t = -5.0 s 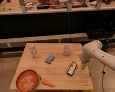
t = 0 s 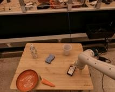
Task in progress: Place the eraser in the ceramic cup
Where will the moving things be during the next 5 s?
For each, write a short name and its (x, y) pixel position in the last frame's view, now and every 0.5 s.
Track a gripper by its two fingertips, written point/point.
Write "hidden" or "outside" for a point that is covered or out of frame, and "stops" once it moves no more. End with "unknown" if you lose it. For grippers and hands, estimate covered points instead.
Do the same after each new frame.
robot's right gripper: (80, 74)/(70, 66) (80, 74)/(70, 66) (80, 74)/(70, 66) (80, 73)/(70, 66) (80, 73)/(70, 66) (80, 73)/(70, 66) (80, 72)/(70, 66) stops

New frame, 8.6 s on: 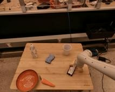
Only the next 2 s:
black and white eraser: (72, 69) (73, 69) (74, 71) (73, 71) (76, 71)
robot's right gripper: (81, 71)/(70, 66) (80, 71)/(71, 67) (77, 69)/(74, 68) (75, 69)/(75, 68) (78, 70)/(77, 69)

